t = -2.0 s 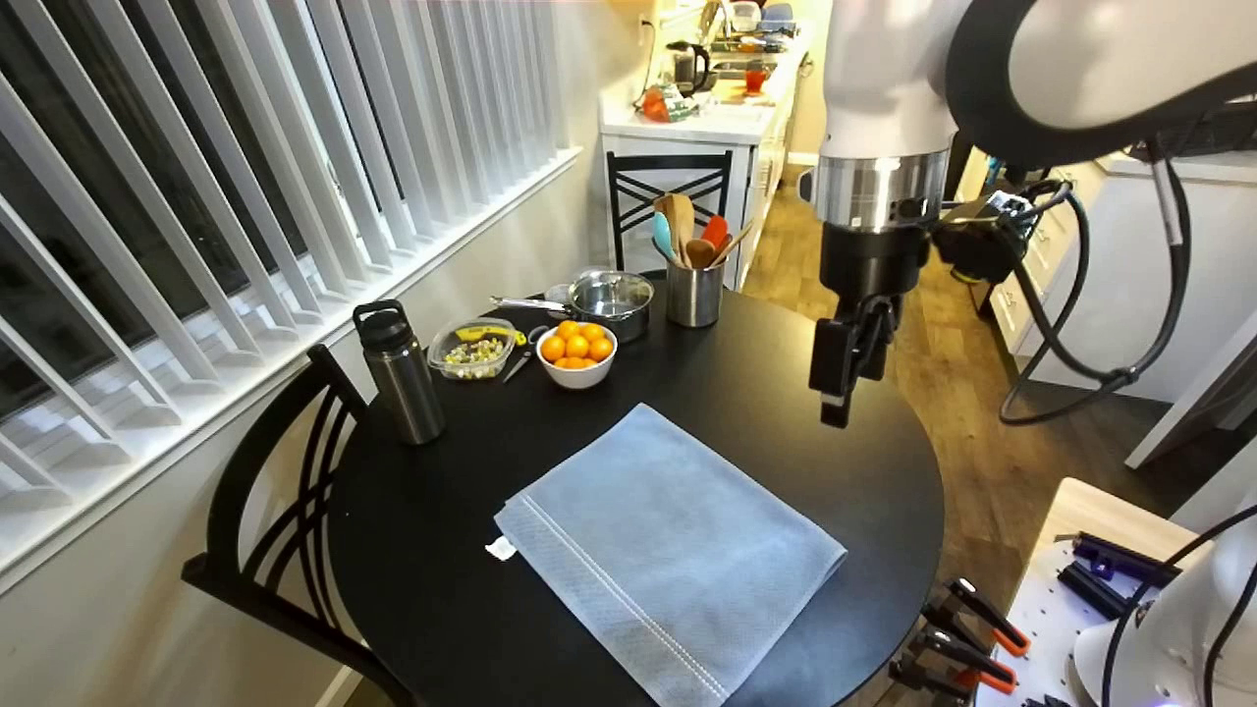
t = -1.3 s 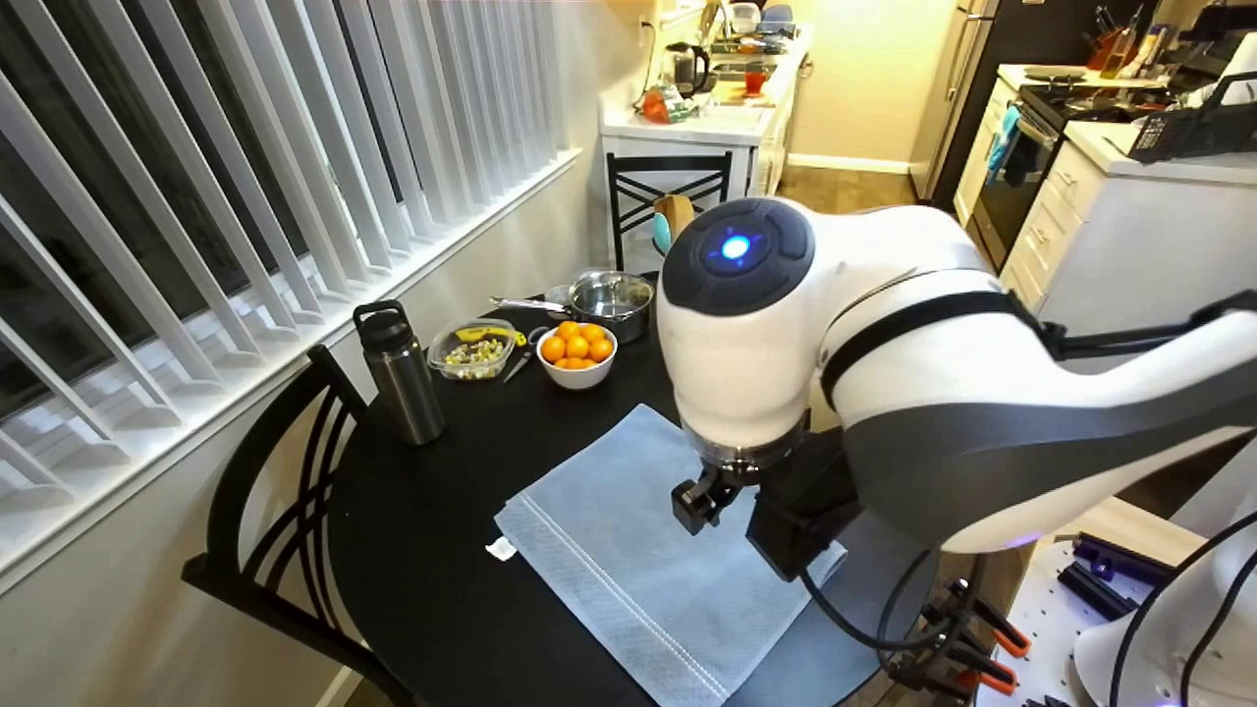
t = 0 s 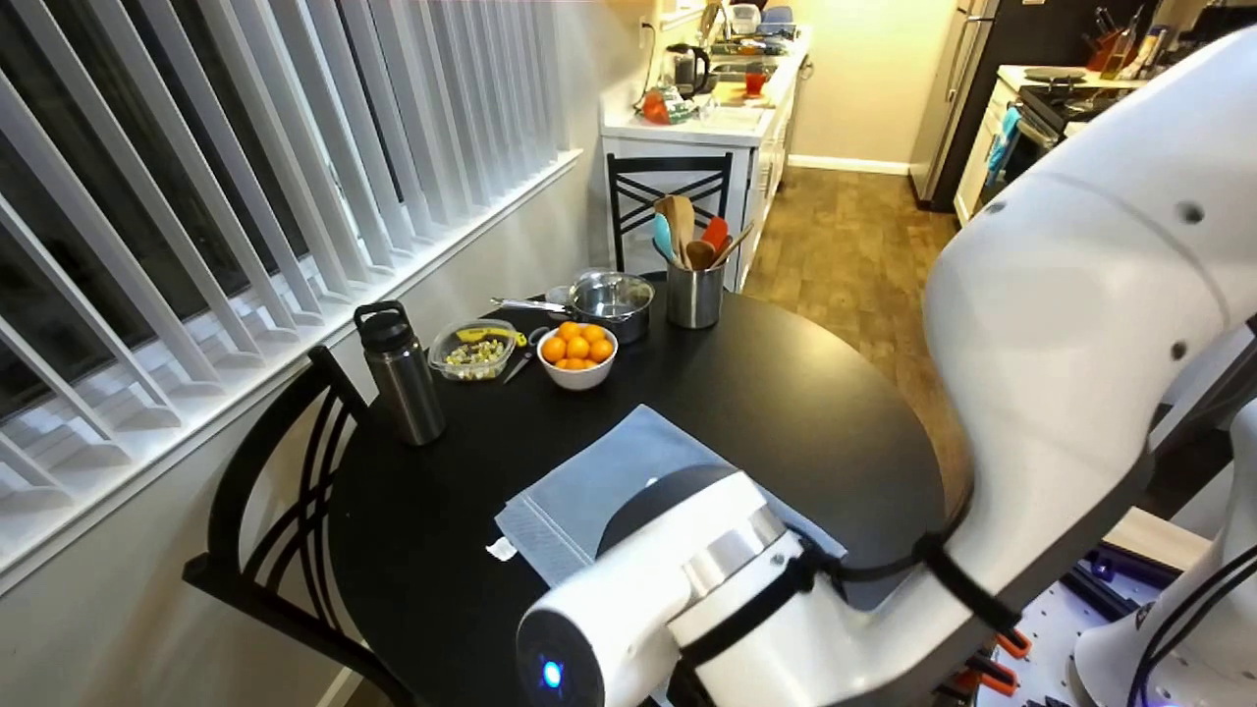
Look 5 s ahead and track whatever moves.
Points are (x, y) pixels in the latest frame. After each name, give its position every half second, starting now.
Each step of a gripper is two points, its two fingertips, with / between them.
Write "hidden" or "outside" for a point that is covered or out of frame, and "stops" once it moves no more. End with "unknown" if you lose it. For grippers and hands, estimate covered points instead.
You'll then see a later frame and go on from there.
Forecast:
gripper: (760, 518)/(702, 555) (724, 541)/(672, 572) (659, 550)/(613, 599) (657, 554)/(613, 603) (642, 590)/(605, 641) (629, 604)/(597, 664) (637, 596)/(606, 654) (640, 580)/(609, 634) (642, 568)/(611, 621) (641, 561)/(610, 612) (633, 567)/(616, 595)

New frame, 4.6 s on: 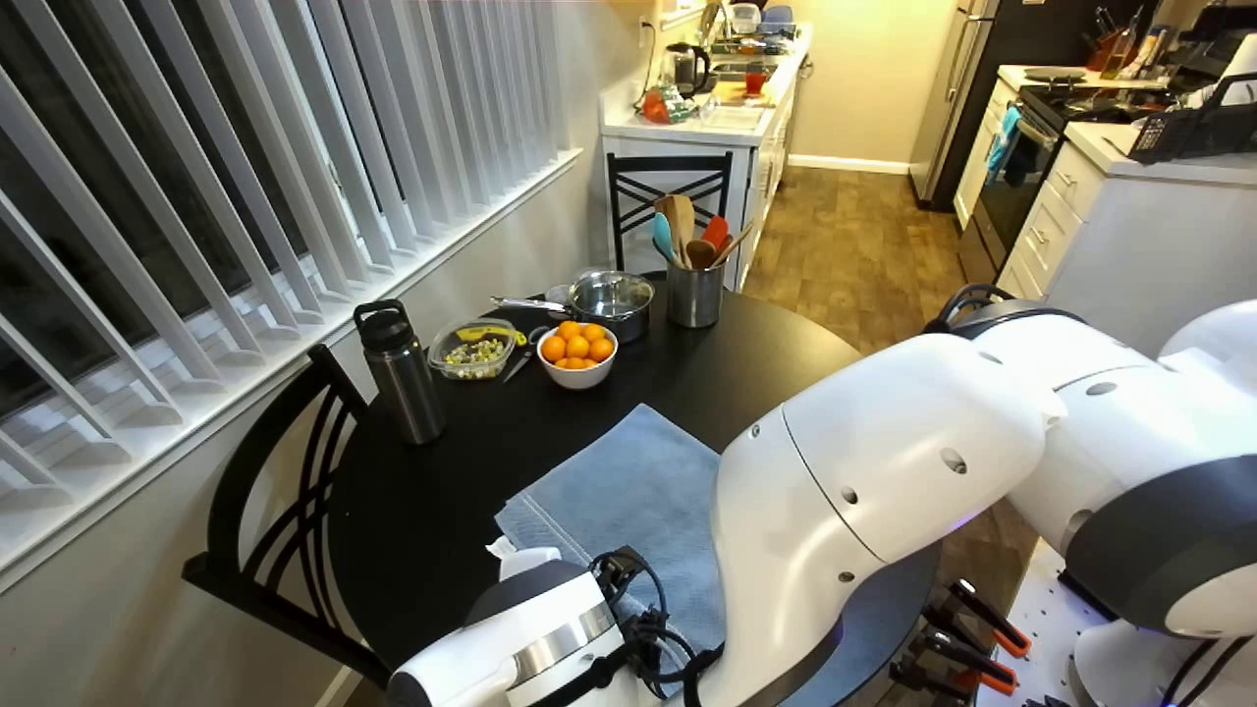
gripper: (640, 560)/(611, 608) (630, 570)/(617, 593) (621, 581)/(619, 585) (607, 570)/(604, 574) (639, 538)/(637, 542) (663, 536)/(661, 540) (638, 570)/(635, 574) (597, 612)/(594, 617) (589, 614)/(567, 649) (589, 603)/(548, 665) (594, 572)/(553, 628)

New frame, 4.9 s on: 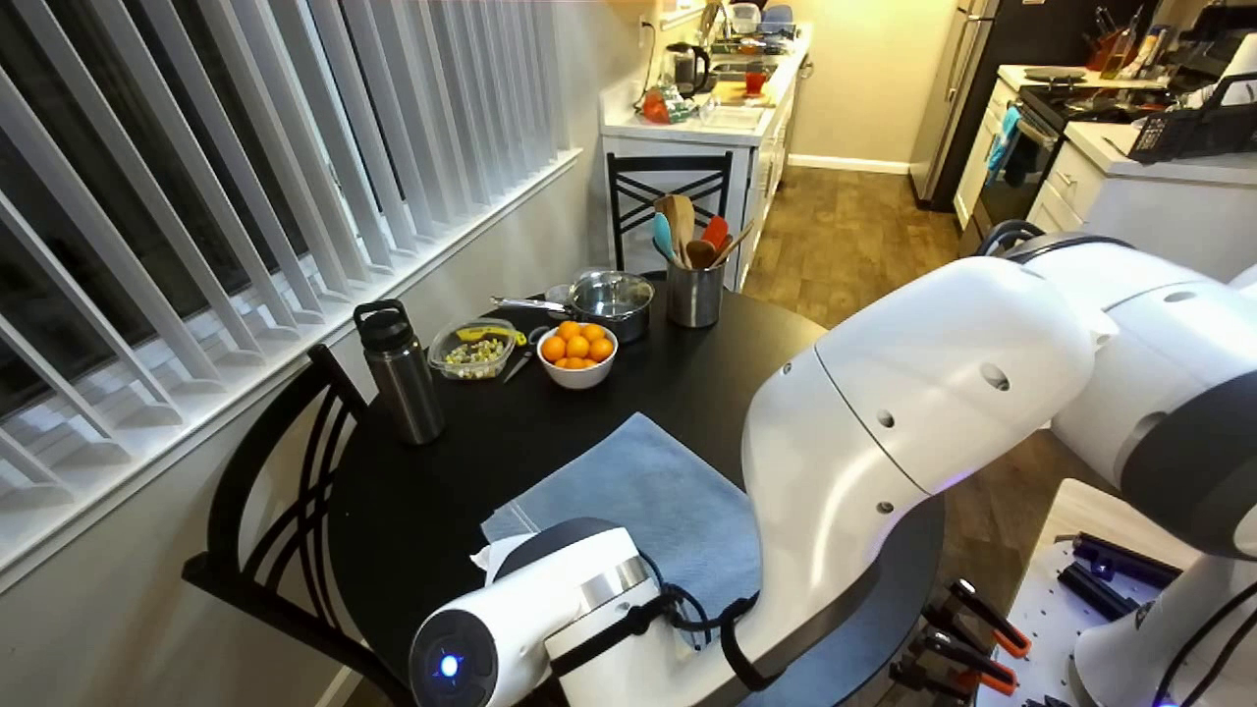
gripper: (593, 579)/(552, 636) (600, 565)/(559, 618) (601, 567)/(560, 619) (599, 570)/(558, 622) (606, 567)/(564, 617) (613, 566)/(572, 615) (617, 566)/(575, 617) (611, 573)/(568, 626) (612, 573)/(569, 624) (619, 579)/(576, 630) (619, 585)/(575, 636)

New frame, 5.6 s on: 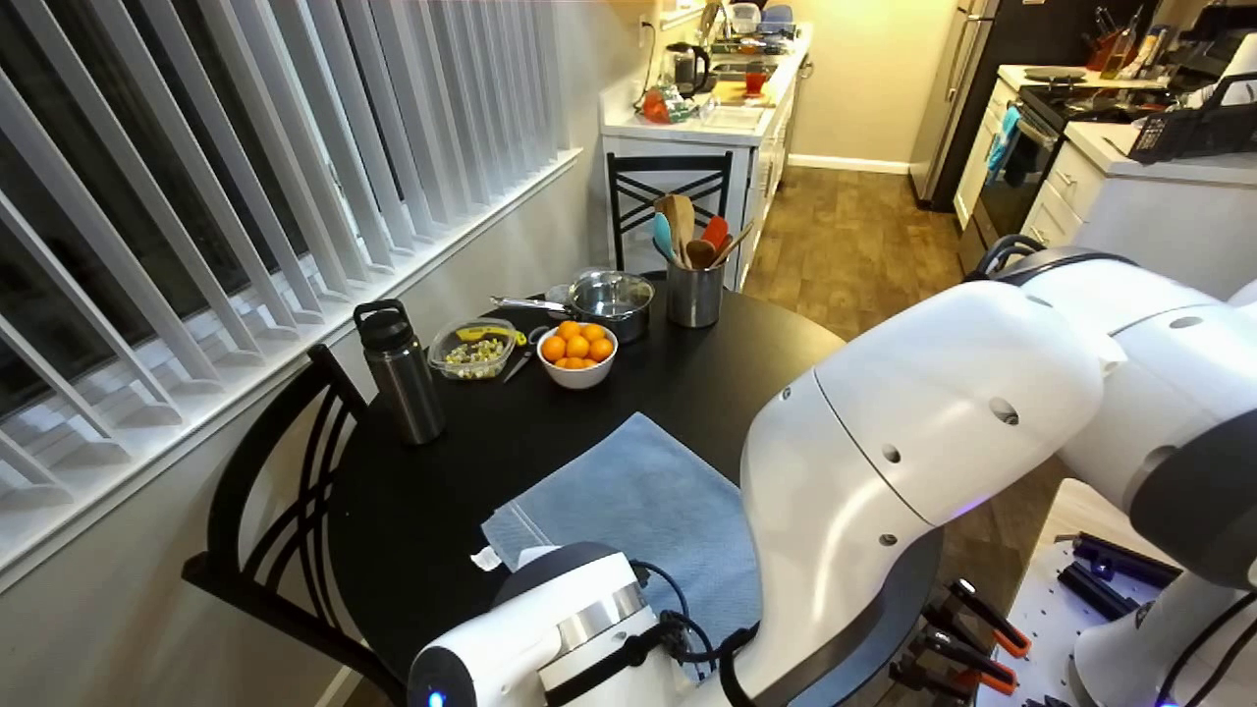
gripper: (638, 579)/(597, 628) (650, 565)/(609, 612) (645, 568)/(604, 618) (644, 569)/(603, 619) (615, 572)/(571, 621) (597, 579)/(564, 614) (581, 599)/(561, 620) (572, 605)/(556, 623) (564, 613)/(561, 617) (575, 597)/(571, 601) (627, 557)/(623, 561)

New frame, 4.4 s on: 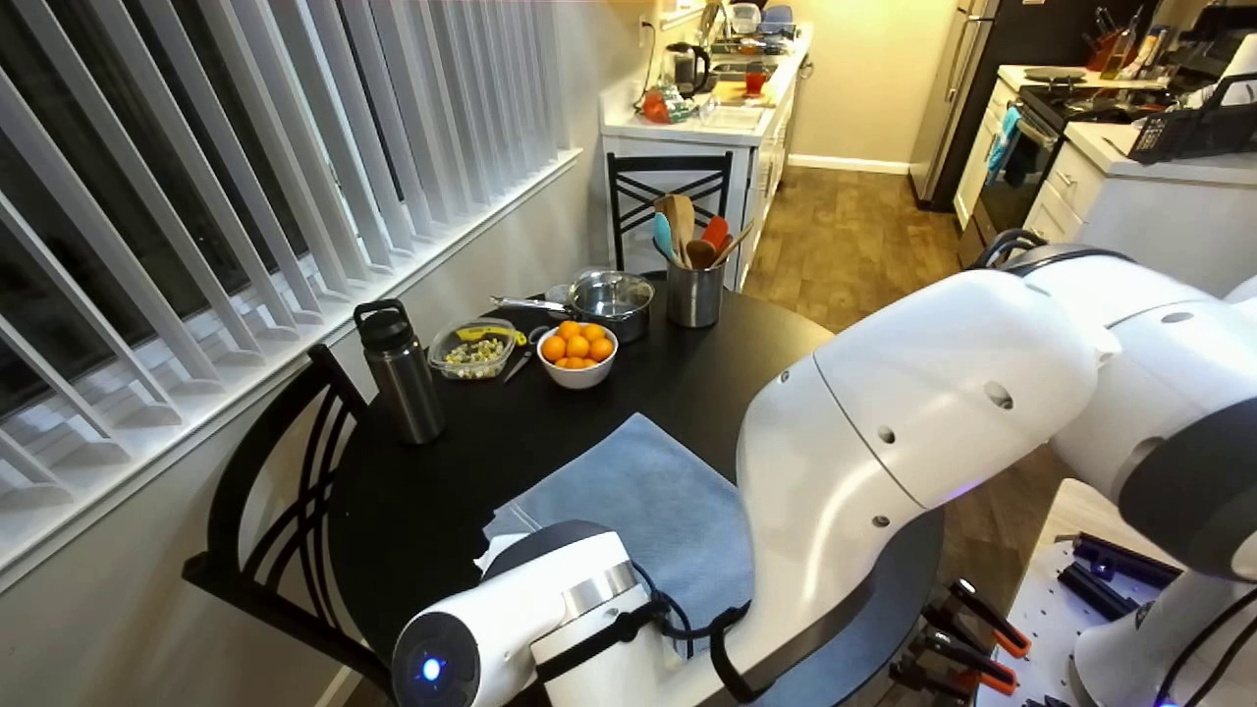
light blue towel: (660, 562) (664, 562) (666, 562) (666, 562) (668, 562) (672, 556) (683, 544) (693, 540) stops
gripper: (570, 604)/(567, 608) (615, 563)/(611, 566) (677, 532)/(673, 536) (729, 466)/(725, 469) (736, 455)/(732, 458) (752, 419)/(748, 422) (792, 355)/(788, 357) (812, 347)/(809, 350) (828, 347)/(825, 349) (843, 343)/(829, 352) (851, 347)/(814, 368)

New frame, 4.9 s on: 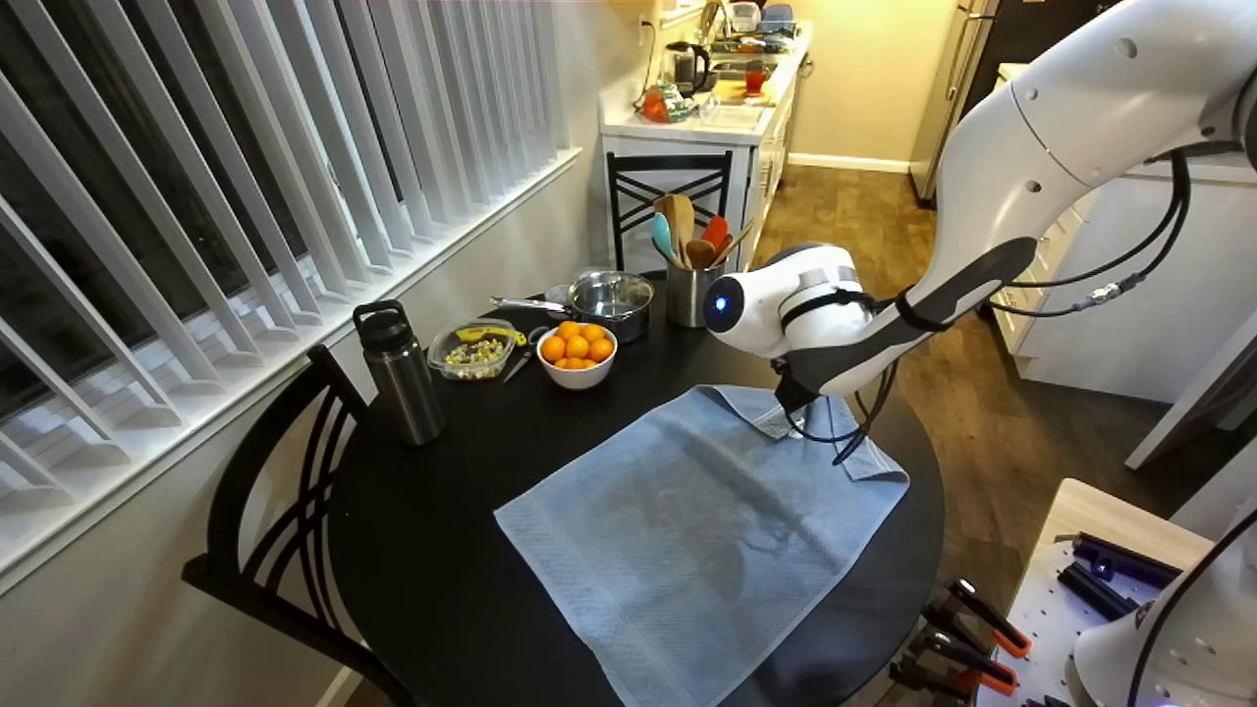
gripper: (851, 342)/(818, 363) (840, 383)/(789, 400) (831, 419)/(776, 422) (814, 426)/(764, 410) (819, 425)/(774, 401) (813, 421)/(771, 395) (780, 432)/(756, 397) (770, 440)/(755, 402) (779, 440)/(765, 402) (782, 438)/(767, 400) (775, 446)/(759, 407)

